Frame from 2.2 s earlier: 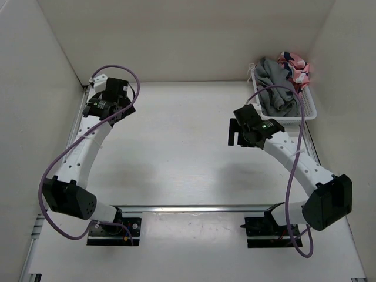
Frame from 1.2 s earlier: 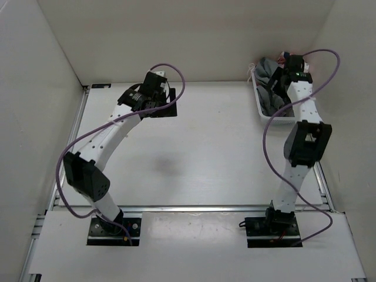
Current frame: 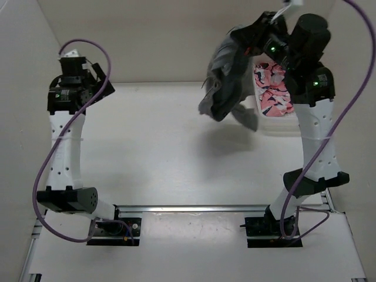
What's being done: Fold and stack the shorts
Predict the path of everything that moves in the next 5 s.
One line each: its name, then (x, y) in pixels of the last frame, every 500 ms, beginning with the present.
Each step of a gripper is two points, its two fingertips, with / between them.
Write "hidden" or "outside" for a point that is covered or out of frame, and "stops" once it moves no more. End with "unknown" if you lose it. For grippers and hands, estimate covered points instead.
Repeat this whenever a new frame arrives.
grey shorts: (227, 82) (202, 130) (199, 137) (198, 135) (193, 117) (196, 122) (201, 130) (202, 130) (200, 128) (191, 109) (184, 98)
robot's left gripper: (90, 100)/(110, 89) (121, 116)/(140, 109) (148, 148)/(163, 142) (163, 139)/(163, 139) (167, 91)/(167, 91) (170, 115)/(180, 111) (146, 129)/(161, 121) (159, 134)/(163, 132) (155, 128)/(155, 128) (136, 80)/(136, 80) (124, 105)/(124, 105)
robot's right gripper: (233, 32)/(233, 32) (238, 95)/(253, 101) (190, 161)/(206, 161) (187, 154)/(187, 154) (204, 104)/(204, 104) (230, 121)/(241, 122) (247, 142)/(261, 151) (238, 154)/(248, 165) (231, 135)/(231, 135) (233, 77)/(233, 77) (235, 114)/(235, 114)

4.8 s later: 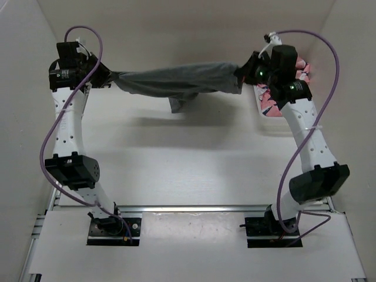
grey shorts: (179, 82) (194, 135) (194, 136) (194, 135) (194, 132) (195, 131) (195, 129) (186, 112) (182, 123) (180, 139) (184, 140)
robot's left gripper: (118, 76)/(118, 76) (130, 143)/(139, 135) (126, 158)/(137, 148) (137, 154)/(137, 154) (136, 150)/(136, 150) (146, 145)/(146, 145) (147, 145)/(147, 145) (128, 99)/(128, 99) (66, 74)/(66, 74) (108, 80)/(108, 80) (119, 88)/(119, 88)
robot's right gripper: (236, 73)/(236, 73) (232, 145)/(240, 148) (233, 162)/(245, 172) (225, 163)/(234, 172) (230, 158)/(230, 158) (226, 158)/(236, 169) (226, 159)/(226, 159) (233, 113)/(233, 114) (256, 98)/(256, 98) (236, 115)/(236, 115) (224, 107)/(224, 107)

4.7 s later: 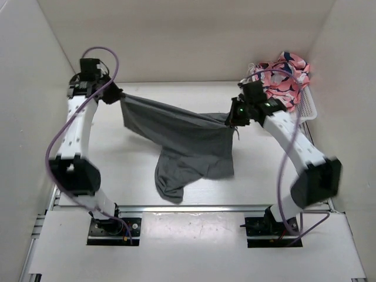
grey shorts: (183, 143) (185, 138) (186, 133) (190, 154) (193, 156) (193, 156) (193, 157) (193, 156) (192, 156) stops
robot's left gripper: (123, 95)/(123, 95) (109, 67)/(109, 67) (109, 102)/(109, 102) (118, 112)/(123, 108) (172, 109)/(182, 107) (177, 107)/(188, 105) (186, 114)/(187, 114) (179, 110)/(179, 110) (173, 107)/(178, 106) (173, 111)/(173, 111) (129, 131)/(142, 126)
robot's right gripper: (227, 123)/(227, 123) (225, 90)/(226, 90) (240, 109)/(240, 109) (229, 155)/(236, 154) (241, 142)/(249, 146) (241, 145)/(250, 151) (239, 144)/(248, 149) (242, 146)/(242, 146) (242, 146)/(242, 146) (242, 146)/(242, 146) (241, 143)/(245, 146)

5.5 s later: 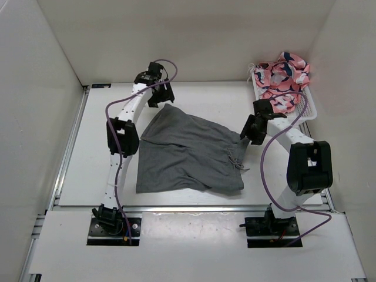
grey shorts: (187, 154) (187, 154) (181, 150) (176, 146) (173, 143) (173, 143) (173, 143) (173, 143) (175, 141) (180, 134) (184, 124)
robot's left gripper: (158, 107)/(172, 102) (167, 112)/(175, 109) (153, 109)/(153, 109) (139, 102)/(139, 102) (128, 105)/(140, 96) (134, 107)/(144, 100) (141, 106)/(141, 106) (142, 100)/(142, 100) (142, 100)/(142, 100) (142, 89)/(142, 89) (139, 87)/(139, 87)
robot's right gripper: (243, 138)/(252, 143) (244, 138)/(252, 141) (239, 135)/(239, 135) (226, 115)/(228, 115) (218, 106)/(227, 106) (219, 114)/(222, 114) (220, 113)/(220, 113) (214, 105)/(224, 105) (219, 116)/(219, 116) (223, 94)/(223, 94) (225, 89)/(225, 89)

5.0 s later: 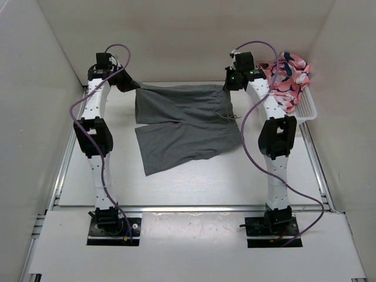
grey shorts: (184, 124) (191, 140) (196, 154) stops
robot's left gripper: (139, 87)/(139, 87) (150, 115)/(150, 115) (138, 157)/(150, 149) (141, 165)/(155, 157) (147, 167)/(148, 166) (148, 158)/(148, 158) (144, 143)/(151, 140) (149, 164)/(162, 160) (153, 162)/(157, 161) (154, 161)/(155, 161) (155, 158)/(155, 158)
robot's right gripper: (225, 89)/(225, 89) (236, 106)/(236, 106) (247, 150)/(255, 152) (240, 150)/(248, 155) (241, 150)/(251, 158) (244, 151)/(244, 151) (247, 140)/(247, 140) (249, 146)/(249, 146) (249, 147)/(249, 147) (247, 143)/(256, 148) (236, 140)/(245, 152)

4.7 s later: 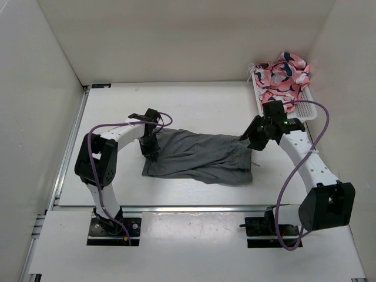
grey shorts: (198, 157) (197, 157) (197, 157) (197, 157) (196, 157) (194, 157) (194, 157) (196, 147) (197, 142) (197, 145) (196, 152)
robot's left gripper: (154, 160)/(154, 160) (155, 158)/(155, 158) (155, 158)/(155, 158) (154, 158)/(154, 157) (153, 157)/(153, 156) (153, 155)/(153, 155) (150, 144)/(150, 144) (149, 104)/(149, 104) (156, 102)/(156, 102) (152, 106)/(152, 105) (137, 140)/(144, 137)
robot's right gripper: (240, 139)/(248, 146) (240, 141)/(247, 154) (235, 145)/(244, 152) (240, 152)/(251, 153) (233, 157)/(245, 157) (233, 160)/(239, 160) (239, 156)/(239, 156) (247, 123)/(247, 123) (246, 115)/(246, 115) (245, 115)/(245, 115) (236, 150)/(249, 149)

